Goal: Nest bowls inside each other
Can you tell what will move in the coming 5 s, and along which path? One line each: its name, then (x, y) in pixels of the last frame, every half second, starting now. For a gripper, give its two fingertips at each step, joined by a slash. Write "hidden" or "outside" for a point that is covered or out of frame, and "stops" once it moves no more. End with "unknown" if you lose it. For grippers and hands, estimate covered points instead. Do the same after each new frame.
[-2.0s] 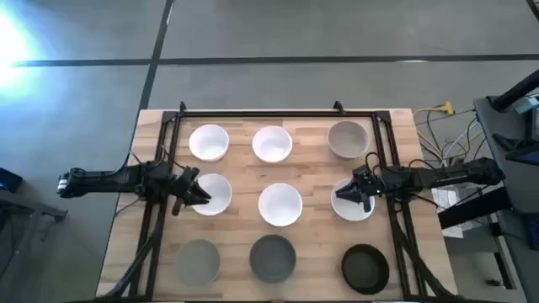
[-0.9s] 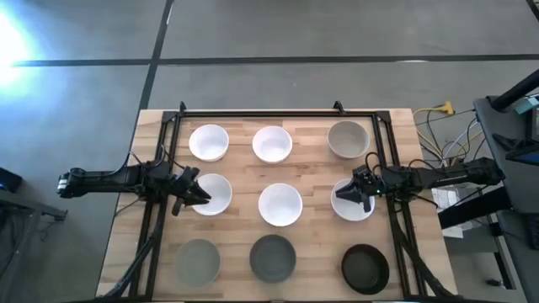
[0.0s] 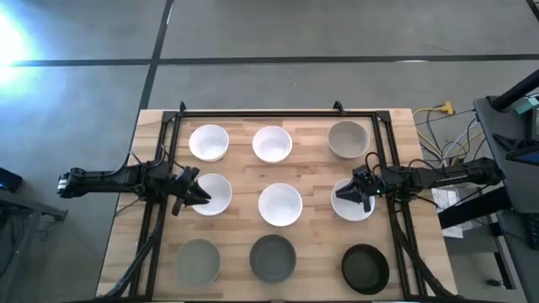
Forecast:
robot's left gripper: (211, 199)/(210, 202) (211, 199)/(210, 202) (211, 199)/(210, 202) (211, 199)/(210, 202) (211, 199)/(210, 202) (211, 199)/(210, 202) (212, 198)/(210, 202) (212, 198)/(210, 201) (212, 198)/(211, 202) (212, 198)/(211, 202) (211, 184)/(210, 187)

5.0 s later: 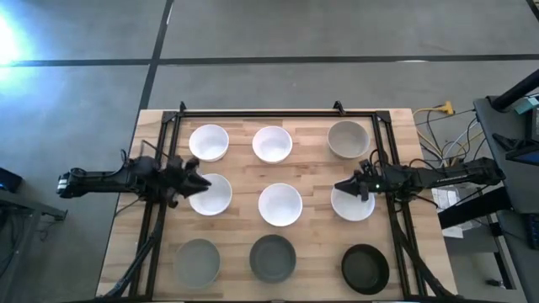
robot's left gripper: (211, 184)/(210, 187) (195, 141)/(193, 143) (162, 117)/(159, 118) (172, 103)/(169, 105) (175, 92)/(174, 95) (188, 96)/(189, 97) (206, 120)/(206, 120) (219, 132)/(219, 132) (218, 138)/(220, 141) (212, 148)/(215, 154) (218, 155)/(221, 161)
robot's right gripper: (334, 186)/(334, 185) (339, 158)/(338, 160) (359, 137)/(356, 139) (383, 110)/(380, 110) (383, 86)/(382, 85) (335, 102)/(337, 99) (312, 123)/(314, 119) (334, 135)/(340, 132) (333, 141)/(339, 136) (329, 148)/(335, 143) (328, 152)/(332, 148)

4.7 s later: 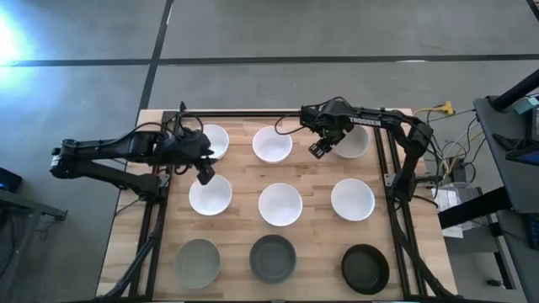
light gray bowl: (349, 139) (347, 139) (345, 140) (322, 134) (287, 148) (268, 177) (271, 184) (276, 190) (281, 195) (275, 199) (285, 204)
robot's left gripper: (215, 151)/(218, 158) (219, 157)/(222, 163) (219, 157)/(222, 163) (212, 157)/(215, 164) (208, 139)/(212, 145) (181, 120)/(184, 126) (167, 125)/(169, 131) (171, 135)/(170, 140) (180, 134)/(177, 139) (179, 138)/(177, 143) (175, 137)/(173, 143)
robot's right gripper: (327, 149)/(332, 144) (331, 155)/(334, 152) (332, 156)/(332, 156) (319, 148)/(319, 148) (290, 163)/(290, 163) (277, 207)/(277, 207) (277, 208)/(277, 208) (283, 215)/(283, 215) (280, 218)/(280, 218) (274, 222)/(274, 222) (284, 225)/(284, 225)

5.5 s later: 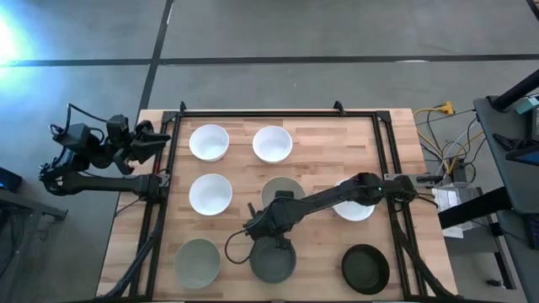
white bowl: (352, 199) (352, 199) (352, 199) (352, 199) (352, 199) (352, 199) (351, 199) (347, 196) (338, 186) (308, 183) (282, 183)
robot's left gripper: (174, 138)/(171, 143) (174, 140)/(171, 145) (174, 141)/(171, 147) (179, 143)/(176, 149) (188, 148)/(186, 155) (204, 148)/(204, 154) (206, 148)/(207, 154) (201, 146)/(200, 153) (200, 146)/(199, 153) (201, 147)/(201, 153) (197, 146)/(196, 152)
robot's right gripper: (282, 221)/(282, 221) (269, 222)/(270, 216) (276, 197)/(279, 193) (295, 161)/(300, 158) (345, 172)/(351, 172) (338, 181)/(342, 182) (325, 192)/(329, 193) (318, 198)/(321, 198) (320, 193)/(320, 193) (296, 169)/(296, 169) (272, 199)/(272, 199)

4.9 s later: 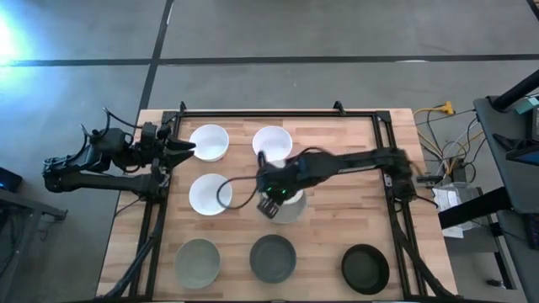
white bowl: (282, 182) (284, 194) (286, 196) (284, 201) (284, 201) (285, 201) (286, 200) stops
robot's left gripper: (199, 146)/(198, 152) (183, 142)/(181, 148) stops
robot's right gripper: (271, 195)/(271, 195) (271, 208)/(271, 208) (273, 211)/(273, 211) (272, 216)/(273, 215) (262, 217)/(263, 214) (264, 215)/(264, 215) (264, 208)/(264, 208) (266, 205)/(266, 205) (270, 204)/(270, 204) (268, 205)/(268, 205) (265, 188)/(265, 188)

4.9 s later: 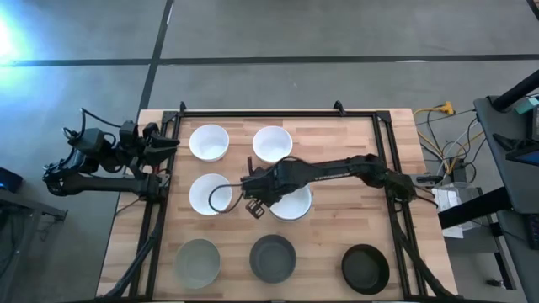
white bowl: (211, 194) (211, 194) (211, 194) (211, 194) (211, 194) (226, 189) (246, 182) (281, 193) (301, 199) (294, 198) (287, 196)
robot's left gripper: (183, 143)/(181, 149) (196, 167)/(197, 173) (199, 174)/(202, 180) (201, 172)/(205, 177) (201, 181)/(205, 186) (207, 183)/(207, 183) (239, 167)/(239, 167) (279, 174)/(279, 174) (295, 181)/(295, 181) (281, 179)/(281, 179) (276, 182)/(276, 182)
robot's right gripper: (265, 197)/(265, 197) (295, 152)/(296, 151) (318, 147)/(319, 146) (334, 161)/(334, 160) (333, 178)/(334, 177) (331, 184)/(332, 183) (325, 192)/(325, 192) (334, 178)/(334, 178) (343, 203)/(344, 203) (350, 204)/(350, 203) (353, 205)/(353, 204)

